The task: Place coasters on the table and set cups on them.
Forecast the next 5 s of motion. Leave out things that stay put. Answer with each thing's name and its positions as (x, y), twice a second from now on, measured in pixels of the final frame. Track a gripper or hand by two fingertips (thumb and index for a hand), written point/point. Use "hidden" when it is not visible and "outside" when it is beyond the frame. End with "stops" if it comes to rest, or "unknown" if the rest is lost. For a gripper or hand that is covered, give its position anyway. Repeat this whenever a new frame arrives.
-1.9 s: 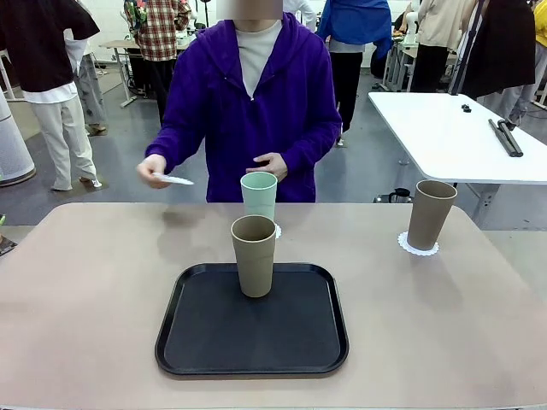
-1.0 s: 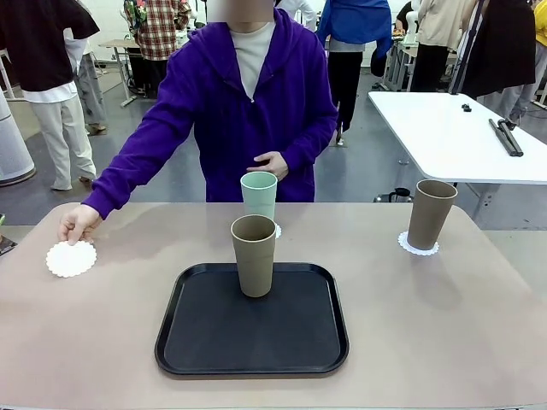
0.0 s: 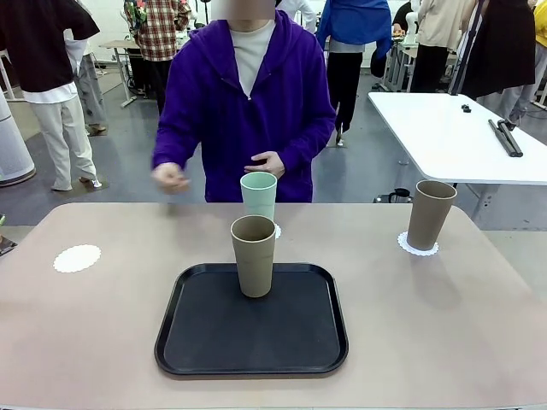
hand on the left: (180, 183)/(185, 187) (203, 181)/(208, 186) (226, 178)/(231, 185) (249, 176)/(255, 184) outside outside outside outside outside outside outside
hand on the right: (251, 158)/(244, 168) (249, 162)/(244, 172) (247, 165)/(243, 176) (245, 169)/(243, 179) (258, 172)/(253, 184) (264, 174)/(259, 187) (267, 190)/(262, 201) stops
robot's left gripper: outside/(0, 220) outside/(0, 220) outside/(0, 220) (5, 180)/(11, 216) (91, 180)/(81, 189) (121, 235)/(115, 219) (122, 240)/(117, 223) (144, 238)/(147, 220) (162, 239)/(179, 210) (171, 251)/(186, 224) (183, 248)/(195, 224)

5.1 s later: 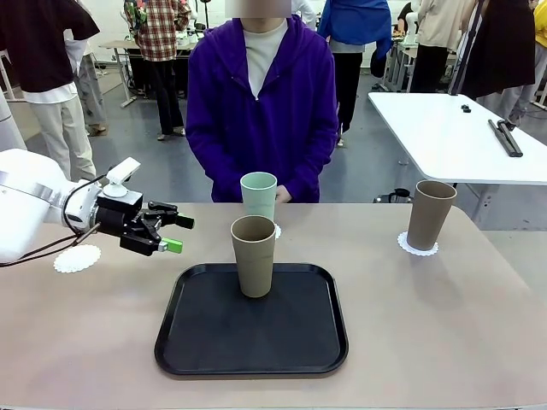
tall brown cup: (254, 255) (254, 255) (254, 255) (254, 255) (254, 255) (254, 255) (254, 255) (254, 254) (251, 243) (246, 224) (245, 197)
robot's left gripper: (183, 248)/(195, 225) (204, 257)/(216, 235) (219, 256)/(229, 233) (224, 263)/(234, 240) (232, 268)/(242, 245) (240, 273)/(251, 249) (249, 278)/(260, 253) (264, 278)/(271, 264) (260, 280)/(271, 258) (254, 250)/(265, 227) (254, 223)/(265, 199)

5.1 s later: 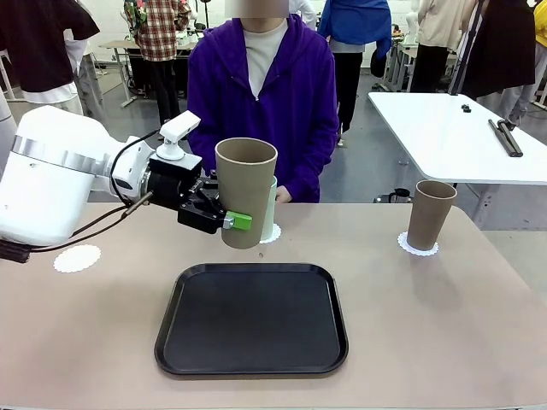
tall brown cup: (245, 191) (187, 165) (83, 151) (46, 162) (33, 164) (21, 165) (33, 179) (50, 198) (57, 219) (60, 226) (60, 224)
robot's left gripper: (254, 225)/(265, 201) (196, 186)/(204, 165) (99, 175)/(104, 159) (60, 182)/(62, 171) (36, 177)/(31, 169) (38, 178)/(33, 170) (55, 189)/(53, 179) (68, 219)/(71, 206) (73, 244)/(79, 227) stops

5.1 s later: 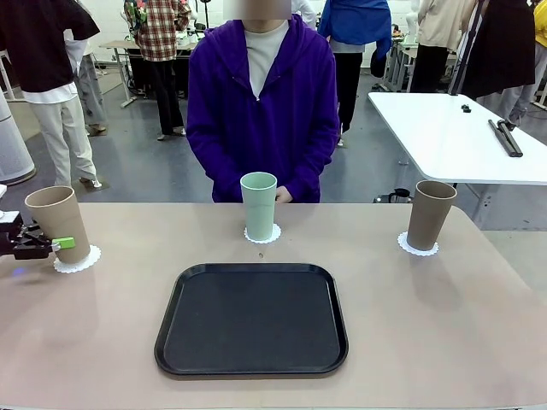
robot's left gripper: (75, 242)/(82, 224) (76, 245)/(82, 227) (74, 247)/(82, 227) (74, 249)/(82, 228) (71, 254)/(81, 235) (62, 252)/(72, 234) (45, 257)/(55, 239) (12, 236)/(10, 221) (3, 202)/outside outside outside

